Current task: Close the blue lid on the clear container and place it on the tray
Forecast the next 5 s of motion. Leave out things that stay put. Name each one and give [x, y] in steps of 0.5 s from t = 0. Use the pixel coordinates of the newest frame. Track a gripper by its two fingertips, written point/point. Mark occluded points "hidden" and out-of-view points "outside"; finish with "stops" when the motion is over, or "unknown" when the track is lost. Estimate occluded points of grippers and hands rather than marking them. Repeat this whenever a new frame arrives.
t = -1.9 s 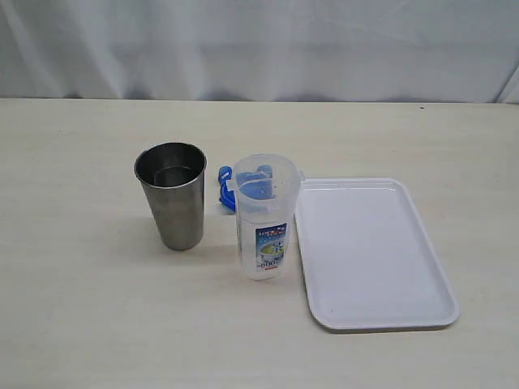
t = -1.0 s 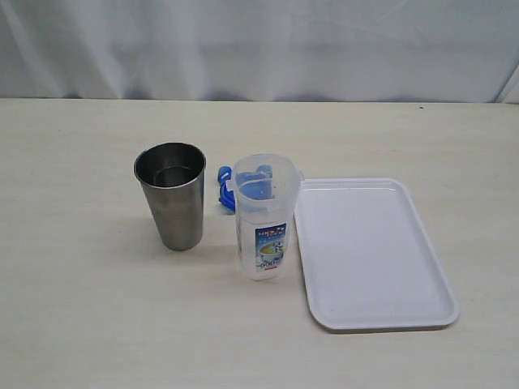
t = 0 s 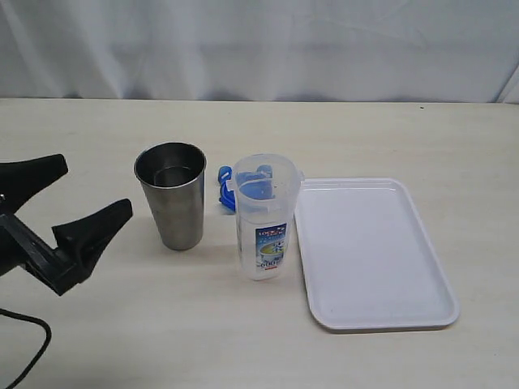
robot's left gripper: [68, 161]/[129, 204] [104, 192]/[154, 233] [121, 195]/[165, 247] [113, 190]/[160, 235] [114, 175]/[163, 218] [140, 196]/[186, 234] [162, 178]/[203, 218] [167, 160]/[208, 201] [174, 159]/[216, 197] [171, 157]/[214, 194] [175, 160]/[209, 187]

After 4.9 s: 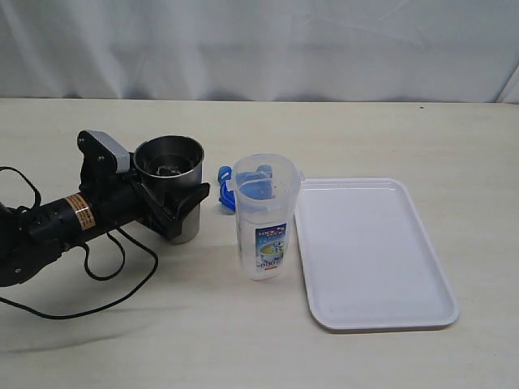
stainless steel cup: [171, 188] [171, 188] [166, 161] [189, 122] [219, 80] [235, 91] [241, 99] [242, 100] stops
robot's left gripper: [175, 160]/[209, 187] [176, 160]/[209, 188] [170, 136]/[206, 166] [166, 71]/[206, 95] [223, 50]/[264, 81] [240, 61]/[276, 101] [251, 75]/[279, 124] [252, 72]/[277, 126] [255, 73]/[276, 132] stops

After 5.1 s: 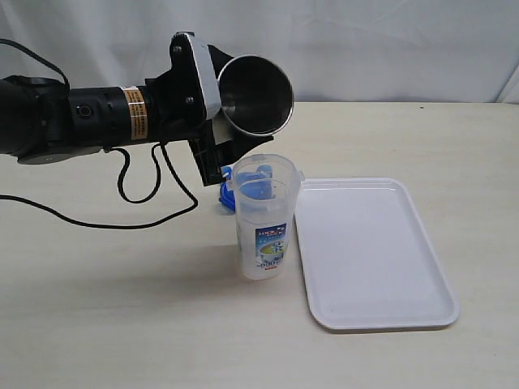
stainless steel cup: [244, 102] [244, 103] [244, 103] [243, 104] [245, 105] [245, 106] [246, 107] [245, 106] [228, 103] [177, 88] [137, 70]
robot's left gripper: [258, 71]/[272, 134] [258, 71]/[270, 135] [259, 71]/[269, 135] [257, 73]/[265, 137] [258, 72]/[263, 137] [260, 72]/[261, 137] [261, 72]/[261, 137] [259, 72]/[262, 137] [231, 75]/[259, 124] [169, 61]/[211, 85] [134, 50]/[174, 61]

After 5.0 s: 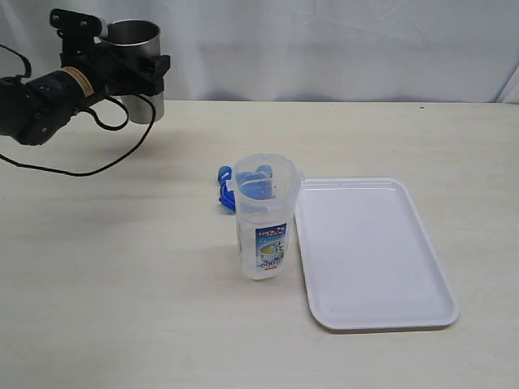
stainless steel cup: [137, 70] [161, 75] [165, 92] [168, 92] stops
robot's left gripper: [134, 50]/[174, 61] [153, 57]/[188, 64] [160, 72]/[194, 82] [163, 74]/[197, 86] [163, 83]/[200, 95] [168, 89]/[209, 101] [166, 94]/[208, 105] [166, 89]/[208, 100] [150, 89]/[195, 102] [130, 103]/[177, 119] [55, 21]/[124, 46]

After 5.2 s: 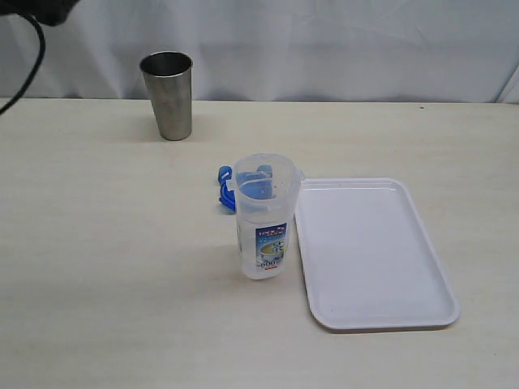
robot's left gripper: outside outside/[143, 17] [27, 42]/[103, 68] [47, 71]/[117, 83] [56, 93]/[85, 92] [144, 173]/[165, 172] [216, 205]/[232, 192] [214, 199]/[230, 185] [207, 187]/[225, 175] [215, 162]/[234, 164] [223, 165]/[241, 169]

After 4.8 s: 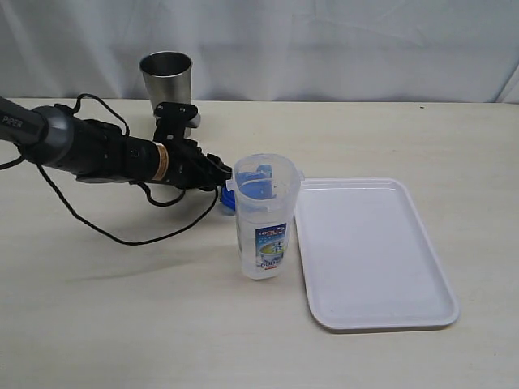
blue plastic lid: [246, 190] [247, 190] [249, 189] [242, 192] [230, 168] [220, 124] [211, 85] [234, 67] [235, 89] [245, 106] [246, 125]
robot's left gripper: [217, 171]/[235, 176] [222, 173]/[240, 176] [231, 173]/[233, 173] [226, 175]/[227, 175] [212, 153]/[213, 153] [208, 92]/[210, 92] [192, 36]/[194, 37] [239, 23]/[241, 25] [203, 49]/[205, 52] [261, 78]/[262, 81] [243, 86]/[243, 89]

